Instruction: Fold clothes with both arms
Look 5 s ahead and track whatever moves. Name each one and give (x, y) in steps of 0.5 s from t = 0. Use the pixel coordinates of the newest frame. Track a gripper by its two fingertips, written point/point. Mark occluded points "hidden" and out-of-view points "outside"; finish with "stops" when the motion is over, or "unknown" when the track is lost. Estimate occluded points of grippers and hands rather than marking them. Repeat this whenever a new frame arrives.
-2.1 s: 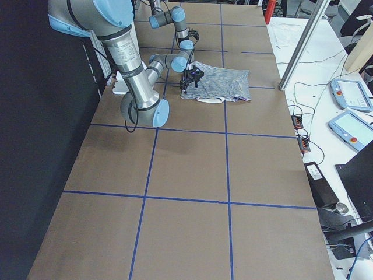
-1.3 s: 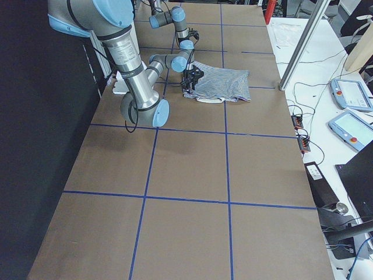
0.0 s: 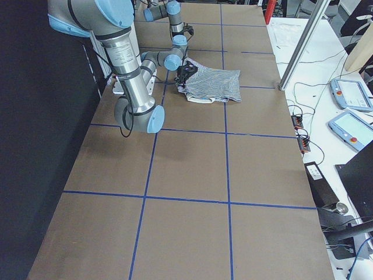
striped shirt: (210, 83) (203, 82) (197, 81) (202, 81) (206, 82) (207, 82) (208, 82) stops
robot's left gripper: (182, 58)/(182, 58) (164, 57)/(164, 57) (173, 53)/(173, 53) (191, 50)/(191, 50) (197, 56)/(197, 56) (216, 57)/(218, 59) (228, 49)/(232, 54) (226, 41)/(229, 45) (225, 35)/(229, 40) stops
robot's right gripper: (184, 86)/(183, 87) (171, 80)/(170, 81) (180, 80)/(180, 81) (194, 79)/(193, 80) (207, 83)/(206, 84) (227, 83)/(225, 87) (239, 79)/(235, 89) (229, 70)/(227, 79) (209, 73)/(209, 80) (211, 79)/(213, 86) (223, 84)/(226, 91)

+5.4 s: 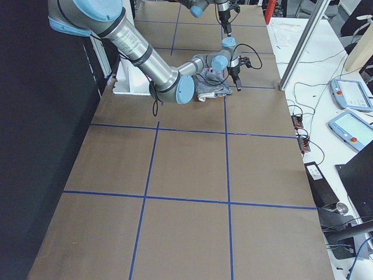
robot's left gripper: (226, 35)/(229, 39) (217, 47)/(222, 51) (216, 58)/(222, 62) (217, 63)/(222, 66) (217, 64)/(220, 67) (213, 65)/(217, 69) (212, 67)/(214, 69) (215, 66)/(215, 66) (219, 62)/(219, 63) (219, 58)/(223, 62) (227, 39)/(231, 45)
robot's right gripper: (235, 84)/(239, 91) (236, 78)/(240, 87) (230, 81)/(233, 91) (227, 82)/(229, 92) (227, 82)/(229, 92) (227, 82)/(229, 92) (227, 82)/(229, 92) (227, 82)/(228, 93) (227, 83)/(228, 93) (226, 83)/(227, 93) (231, 82)/(232, 93)

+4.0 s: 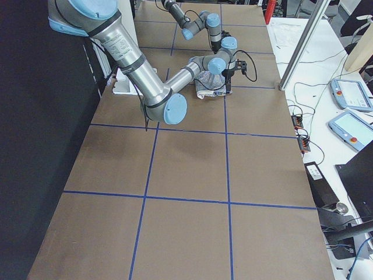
robot's left gripper: (219, 62)/(219, 63) (220, 58)/(224, 61) (228, 37)/(232, 42) (233, 8)/(233, 14) outside outside outside outside stops
robot's right gripper: (227, 83)/(228, 93) (226, 83)/(227, 93) (232, 83)/(233, 93) (240, 104)/(243, 117) (224, 152)/(230, 169) (203, 181)/(208, 202) (201, 183)/(205, 204) (202, 181)/(205, 202) (207, 178)/(209, 199) (210, 176)/(212, 197) (210, 175)/(212, 196)

